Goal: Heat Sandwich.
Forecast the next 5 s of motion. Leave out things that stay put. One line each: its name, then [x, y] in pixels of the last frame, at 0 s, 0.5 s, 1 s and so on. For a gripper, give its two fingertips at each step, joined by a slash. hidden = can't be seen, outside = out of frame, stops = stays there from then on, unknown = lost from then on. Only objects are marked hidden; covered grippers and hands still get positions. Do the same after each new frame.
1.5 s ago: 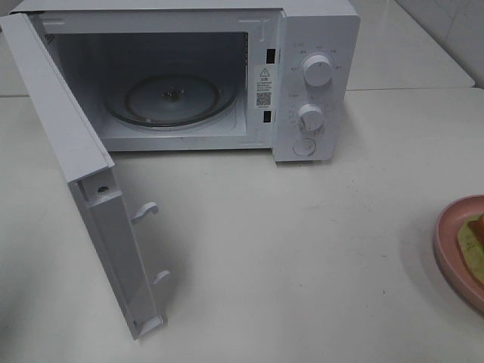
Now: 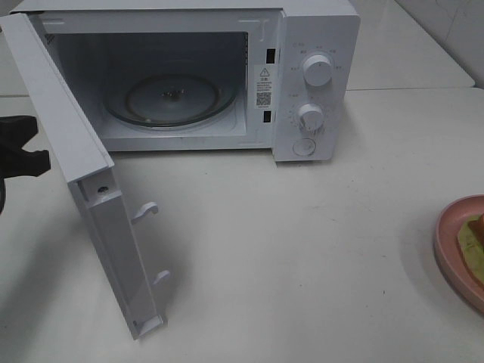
white microwave door: [79, 162] [130, 124] [150, 102] [152, 96] [152, 92] stops
black robot gripper: [48, 161]/[36, 126] [115, 155]/[98, 118] [183, 132]/[159, 96] [232, 118]/[206, 85] [263, 114]/[237, 82] [264, 130]/[238, 98] [252, 189]/[234, 160] [225, 237]/[219, 204] outside outside outside

